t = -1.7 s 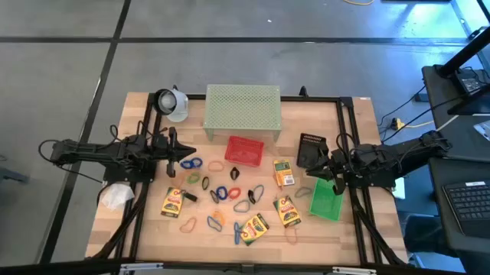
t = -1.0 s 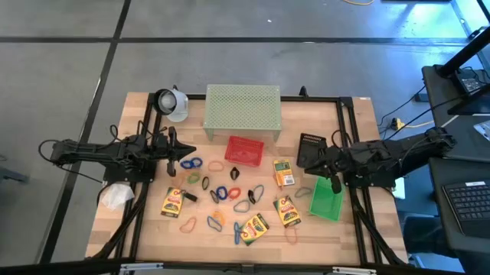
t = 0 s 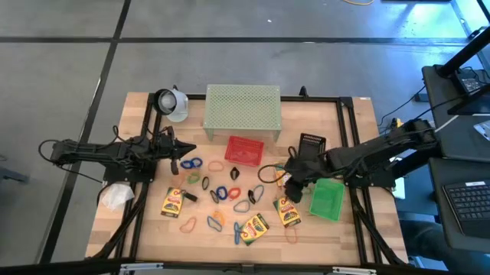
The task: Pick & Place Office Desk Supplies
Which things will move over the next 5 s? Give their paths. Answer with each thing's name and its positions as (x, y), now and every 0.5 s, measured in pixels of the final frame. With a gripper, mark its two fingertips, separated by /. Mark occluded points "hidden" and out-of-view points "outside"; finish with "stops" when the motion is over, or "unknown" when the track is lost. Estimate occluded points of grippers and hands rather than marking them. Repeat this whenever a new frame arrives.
yellow crayon box with barcode: (284, 173) hidden hidden hidden hidden hidden hidden hidden hidden (274, 178) (274, 178)
robot's right gripper: (284, 187)/(285, 184) (278, 184)/(280, 181) (279, 180)/(281, 178) (279, 179)/(281, 177) (277, 181)/(282, 176) (279, 181)/(283, 177) (281, 179)/(281, 179) (269, 184)/(269, 184) (266, 191)/(266, 191) (258, 204)/(258, 204) (257, 194)/(257, 194)

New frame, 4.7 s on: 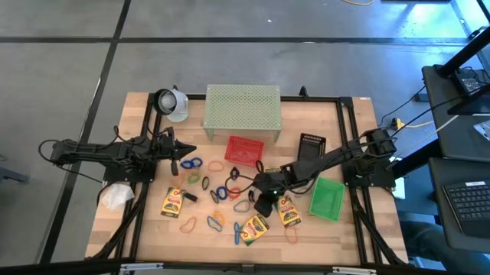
robot's right gripper: (257, 206)/(257, 206) (267, 181)/(267, 180) (307, 169)/(307, 169) (325, 190)/(325, 190) (329, 202)/(329, 202) (327, 201)/(329, 200) (324, 204)/(332, 200) (318, 210)/(326, 205) (320, 211)/(327, 208) (312, 206)/(318, 203) (300, 197)/(303, 190)

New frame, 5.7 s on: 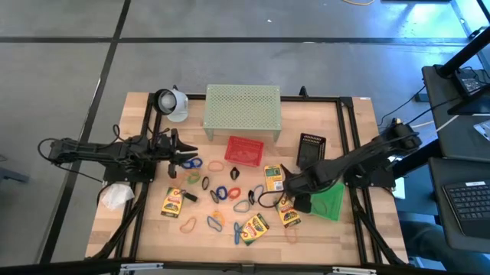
robot's right gripper: (299, 195)/(300, 188) (299, 196)/(300, 188) (298, 197)/(299, 191) (298, 196)/(298, 196) (290, 192)/(290, 192) (303, 182)/(303, 182) (322, 190)/(322, 190) (329, 199)/(329, 199) (324, 202)/(325, 202) (320, 207)/(328, 201) (315, 202)/(324, 196)

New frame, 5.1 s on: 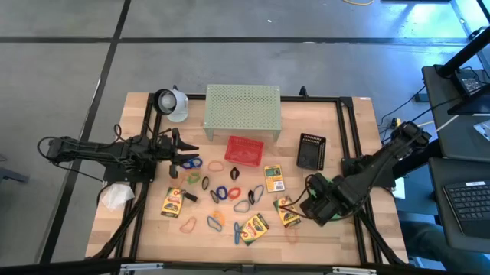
robot's right gripper: (311, 199)/(318, 193) (294, 175)/(297, 171) (276, 164)/(280, 157) (270, 167)/(272, 161) (270, 167)/(273, 161) (272, 169)/(274, 163) (273, 168)/(274, 165) (273, 171)/(275, 164) (274, 169)/(276, 162) (272, 172)/(274, 165) (272, 171)/(273, 167)

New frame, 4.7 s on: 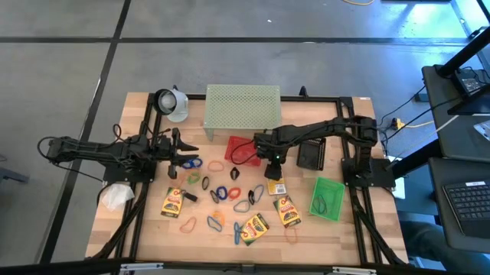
yellow crayon box with barcode: (276, 181) (274, 180) (273, 176) (274, 170) hidden hidden (312, 157) (311, 159) (310, 160) (308, 162) (306, 164)
black plastic basket: (311, 152) (311, 152) (311, 152) (311, 152) (311, 152) (311, 152) (311, 153) (311, 155) (311, 156) (308, 157) (307, 162)
robot's right gripper: (272, 173)/(274, 166) (273, 170)/(273, 170) (271, 166)/(271, 166) (279, 157)/(279, 157) (299, 149)/(299, 149) (314, 149)/(314, 149) (314, 155)/(314, 155) (311, 155)/(311, 155) (312, 158)/(312, 158) (309, 152)/(309, 152) (309, 157)/(311, 156)

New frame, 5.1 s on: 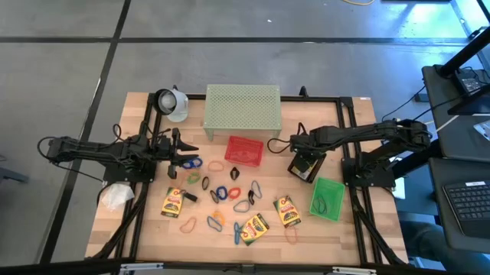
robot's left gripper: (199, 150)/(199, 156) (199, 150)/(199, 155) (203, 153)/(202, 158) (194, 157)/(195, 162) (192, 161)/(192, 166) (190, 163)/(191, 169) (197, 160)/(197, 169) (197, 164)/(196, 173) (202, 164)/(202, 167) stops
robot's right gripper: (308, 158)/(311, 155) (308, 156)/(313, 152) (297, 151)/(301, 147) (296, 163)/(299, 159) (294, 181)/(297, 176) (290, 188)/(293, 184) (290, 192)/(293, 187) (290, 194)/(292, 189) stops

